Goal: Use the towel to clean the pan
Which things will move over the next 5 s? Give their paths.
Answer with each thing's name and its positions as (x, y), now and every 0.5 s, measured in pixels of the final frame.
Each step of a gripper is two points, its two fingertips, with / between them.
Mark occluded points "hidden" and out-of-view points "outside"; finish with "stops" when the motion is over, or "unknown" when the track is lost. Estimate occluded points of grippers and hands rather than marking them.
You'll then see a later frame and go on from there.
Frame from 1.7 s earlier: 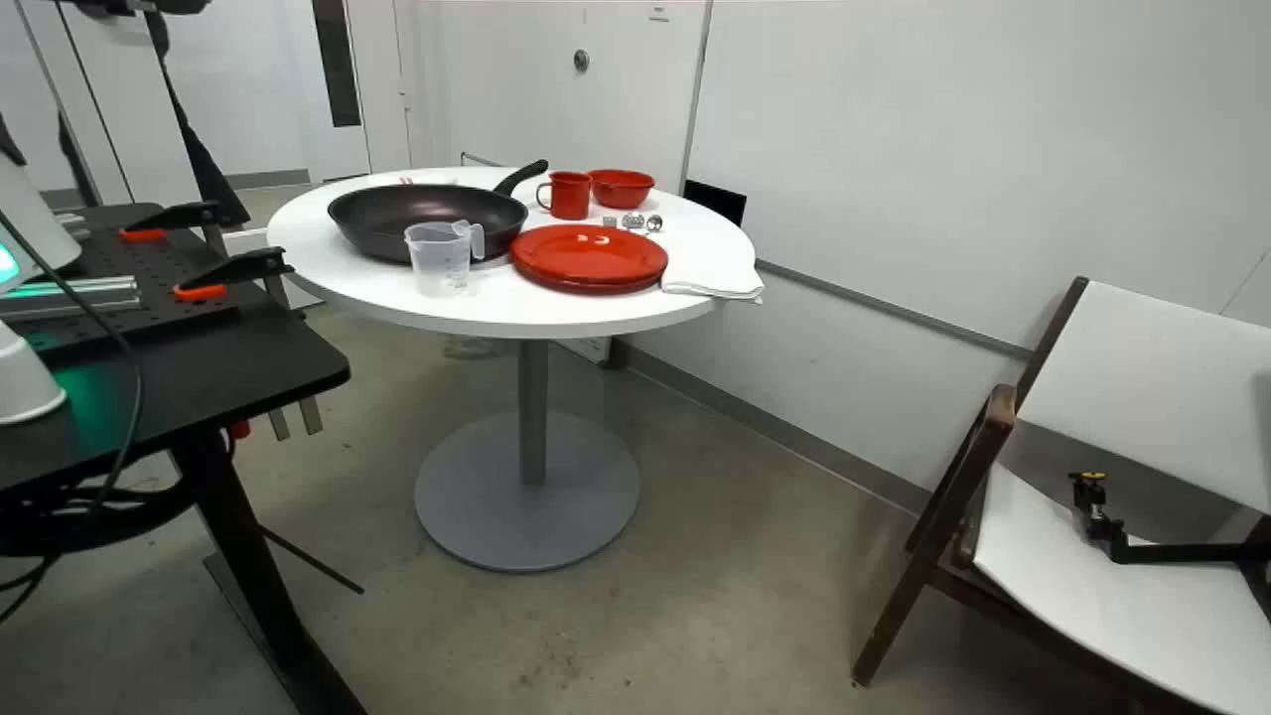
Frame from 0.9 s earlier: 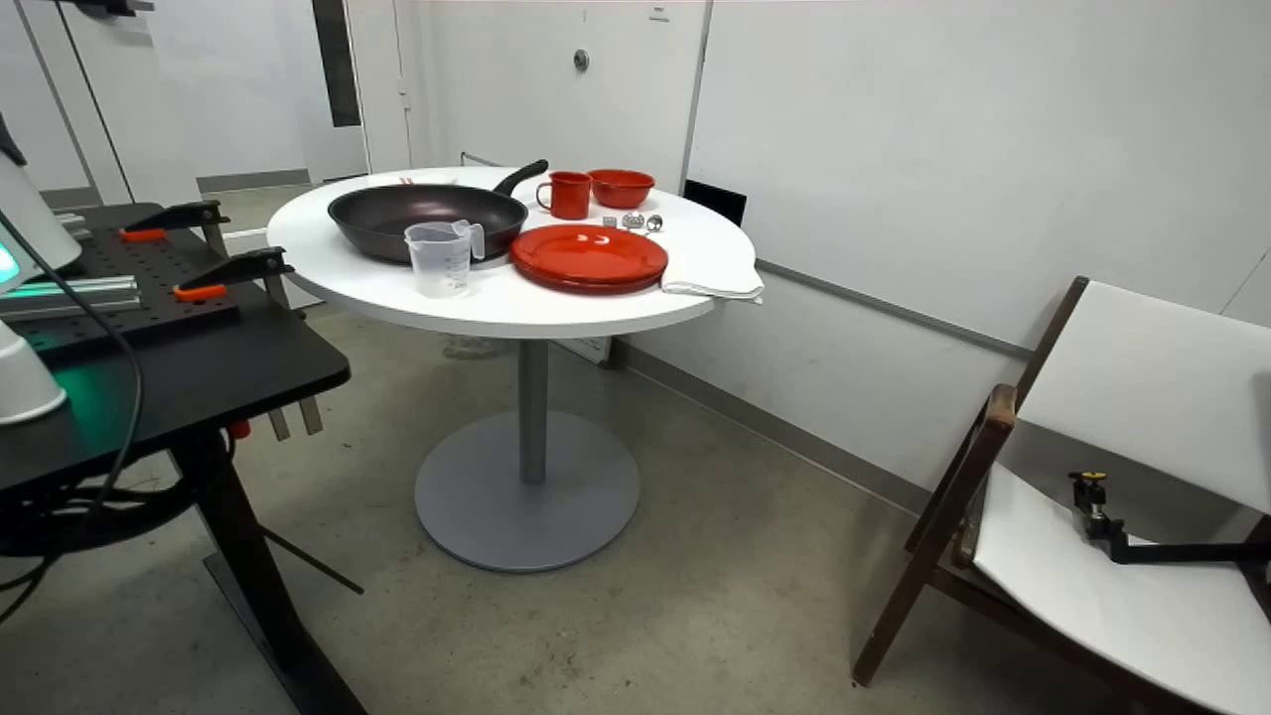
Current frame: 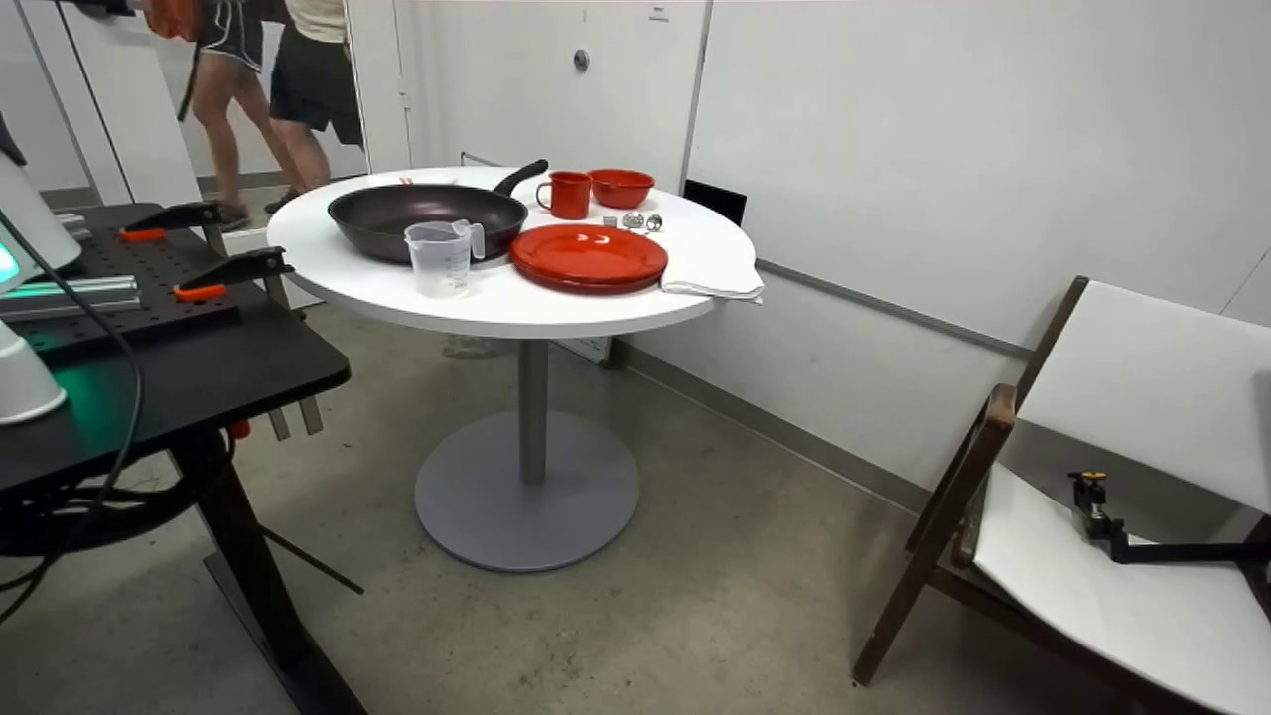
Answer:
gripper: outside (355, 18)/(311, 25) (412, 59)/(368, 63) (438, 112)/(399, 112) (454, 154)/(418, 151) (449, 166)/(419, 159) (441, 185)/(413, 176) (439, 204)/(411, 195) (437, 208)/(415, 202) (429, 204)/(422, 202) (427, 203)/(424, 202)

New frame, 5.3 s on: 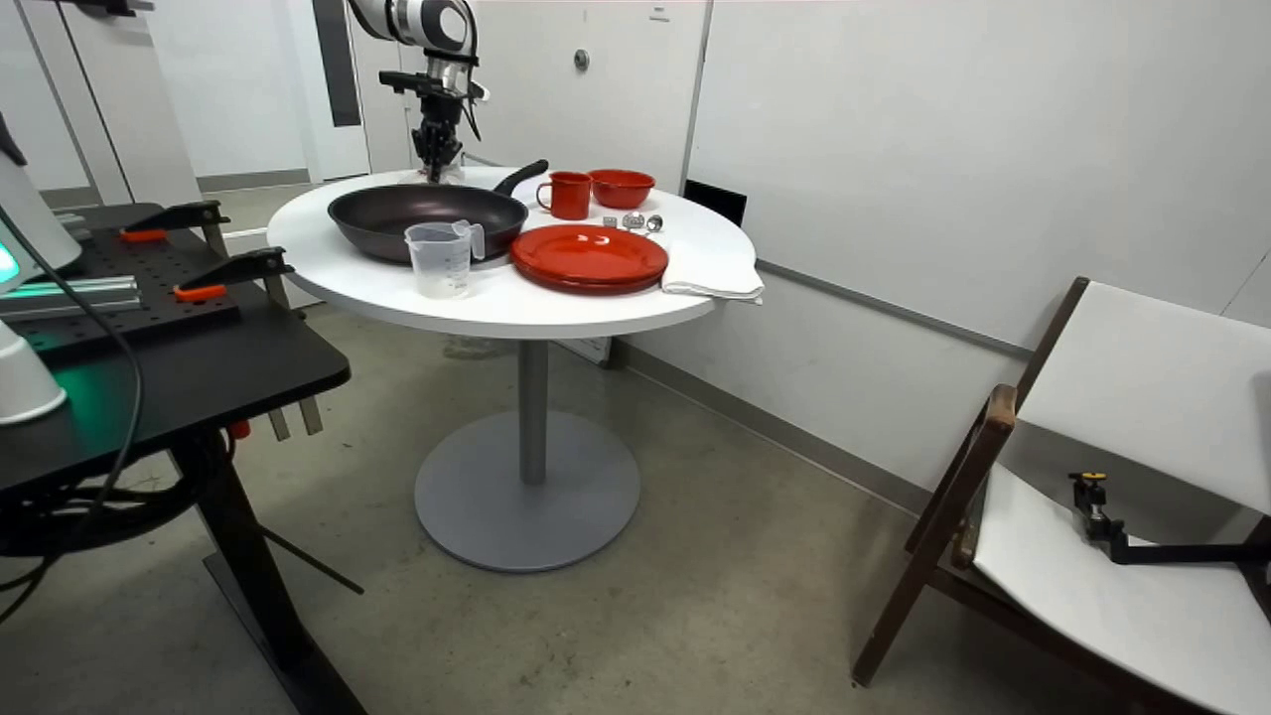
white towel with red stripes: (431, 181) (433, 119) (435, 78) (433, 70) (430, 98) (425, 160) (427, 204) (436, 221) (442, 220) (446, 210) (452, 213)
gripper: (432, 188)/(429, 187) (432, 114)/(429, 114) (444, 41)/(441, 41) (441, 25)/(438, 25) (422, 78)/(420, 78) (416, 148)/(414, 147) (422, 205)/(421, 204) (442, 240)/(441, 240) (447, 238)/(444, 238) (452, 212)/(449, 213) (456, 219)/(454, 219)

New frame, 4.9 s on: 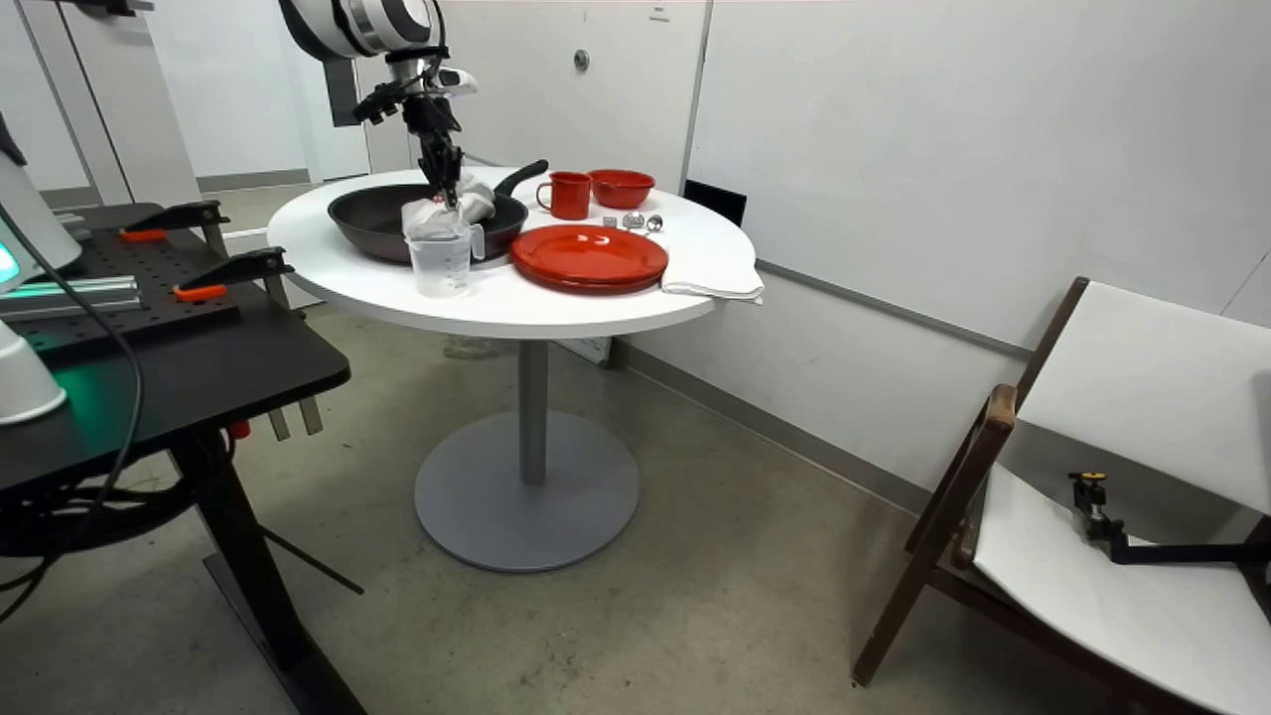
white towel with red stripes: (449, 210) (462, 222) (461, 226) (445, 221) (424, 213) (403, 205) (431, 209) (463, 215) (485, 220) (469, 226) (436, 228)
gripper: (453, 215)/(451, 215) (477, 240)/(475, 240) (481, 251)/(480, 252) (429, 247)/(428, 247) (389, 221)/(388, 219) (399, 205)/(398, 204) (452, 215)/(450, 215) (503, 221)/(501, 222) (513, 234)/(511, 235) (485, 250)/(483, 252) (435, 254)/(433, 255)

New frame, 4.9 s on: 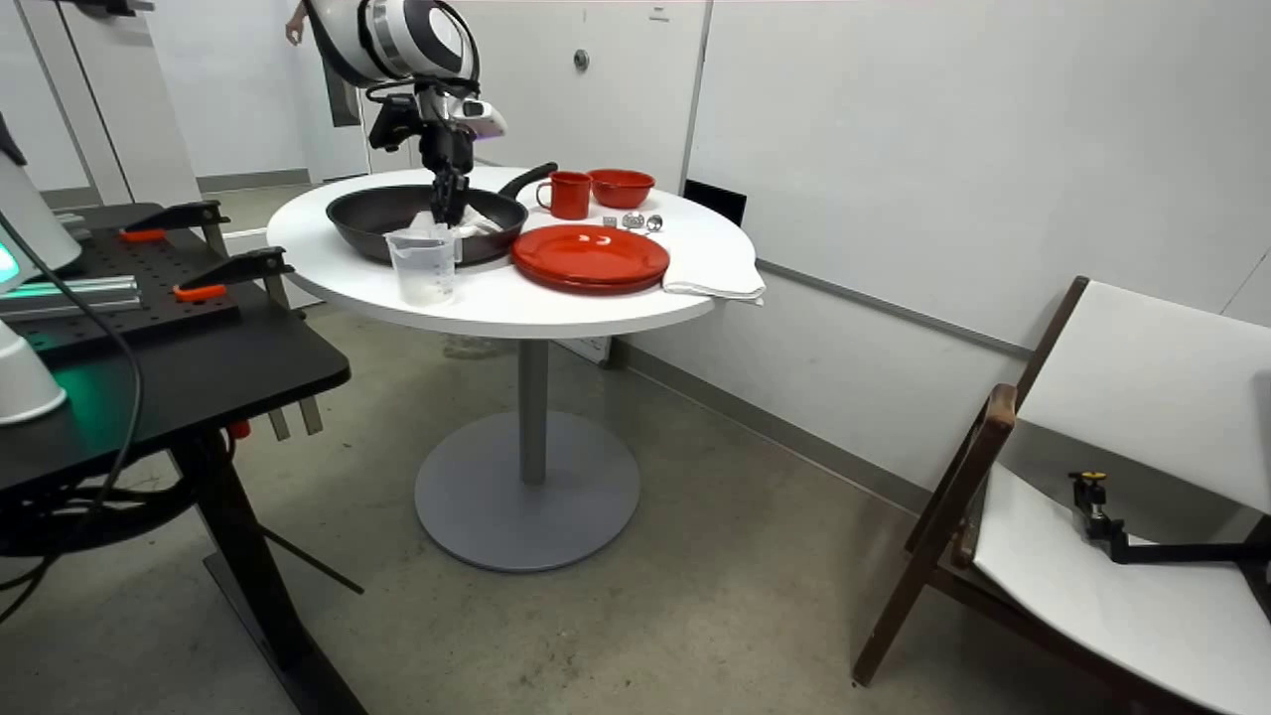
white towel with red stripes: (445, 230) (410, 220) (425, 209) (453, 206) (473, 213) (468, 217) (441, 214) (415, 211) (420, 213) (463, 218) (461, 216)
gripper: (450, 255)/(448, 257) (407, 239)/(405, 239) (415, 213)/(413, 212) (458, 204)/(456, 204) (501, 218)/(498, 219) (488, 238)/(485, 239) (432, 254)/(430, 254) (396, 224)/(395, 223) (422, 226)/(420, 226) (488, 231)/(485, 232) (476, 232)/(473, 233)

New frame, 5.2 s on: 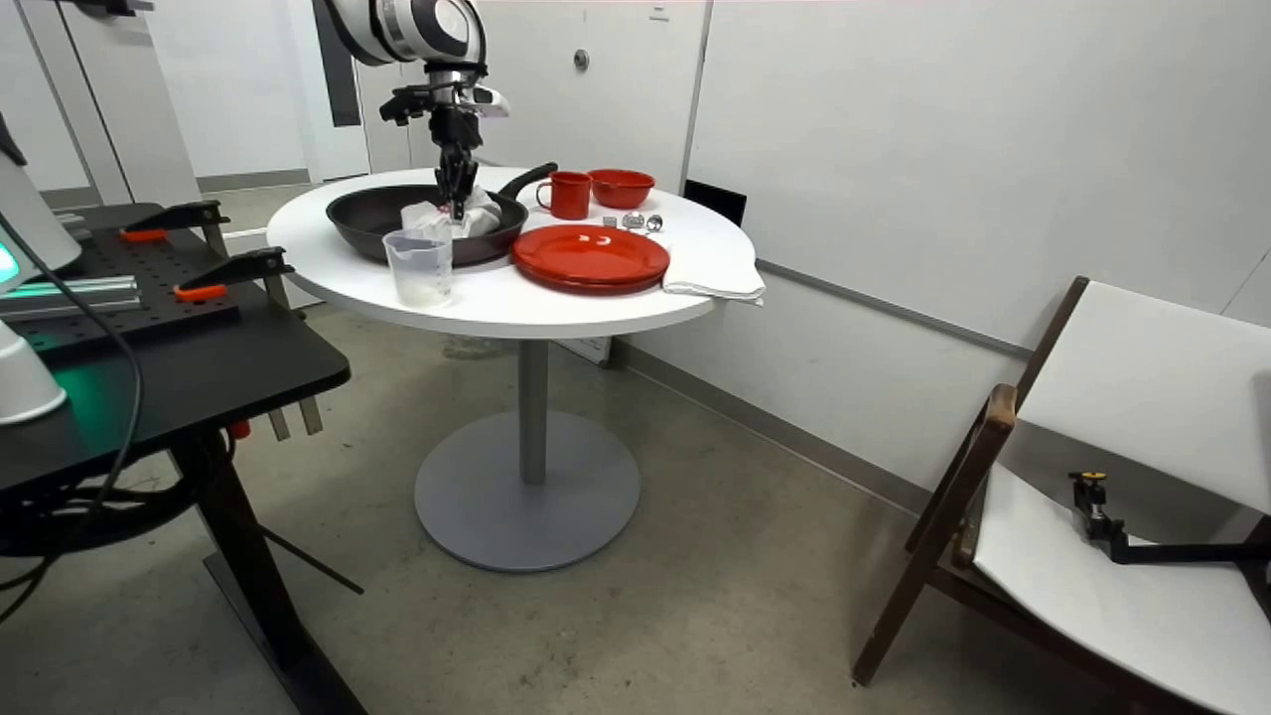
white towel with red stripes: (453, 214) (436, 209) (430, 173) (426, 134) (421, 95) (423, 113) (425, 131) (430, 163) (441, 173) stops
gripper: (458, 229)/(456, 230) (438, 217)/(436, 217) (441, 205)/(439, 204) (434, 130)/(432, 130) (416, 78)/(414, 78) (399, 75)/(396, 75) (423, 115)/(419, 115) (430, 150)/(427, 150) (443, 165)/(440, 165) (443, 169)/(440, 169) (451, 177)/(448, 176)

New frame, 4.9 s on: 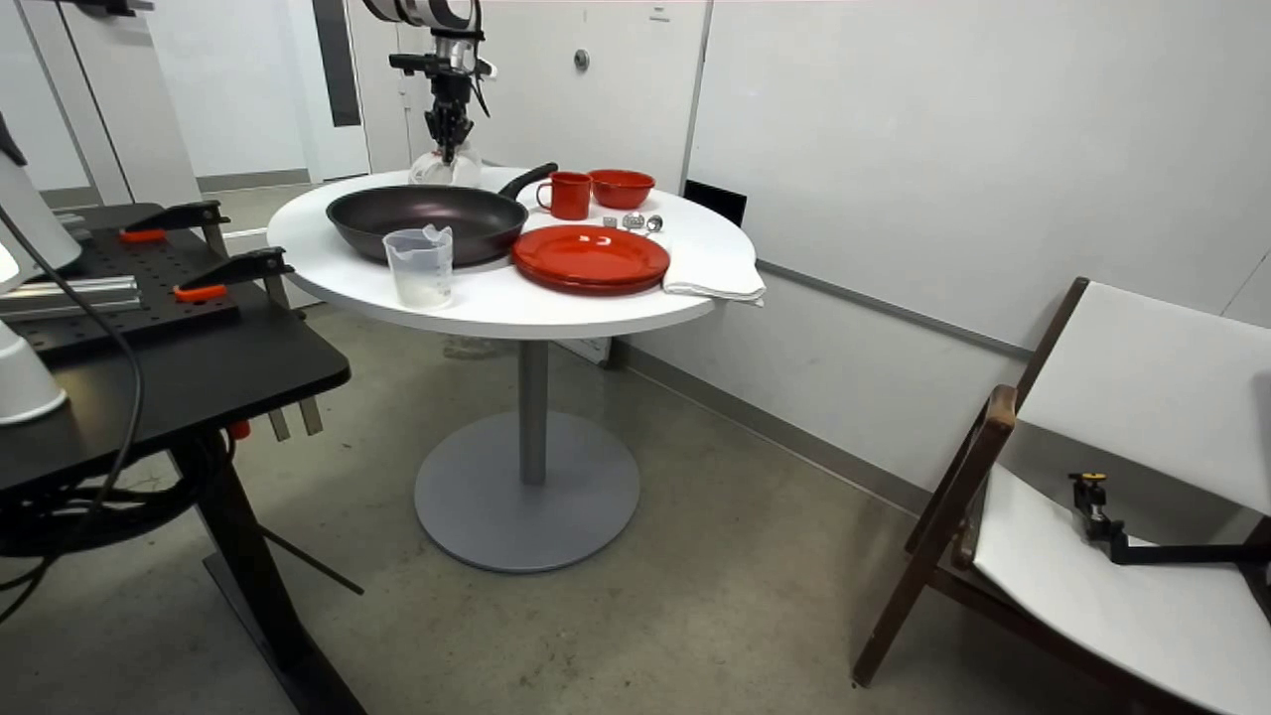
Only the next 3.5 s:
gripper: (447, 169)/(445, 168) (459, 202)/(455, 201) (468, 199)/(451, 193) (476, 159)/(450, 151) (480, 87)/(453, 82) (498, 31)/(473, 30) outside outside

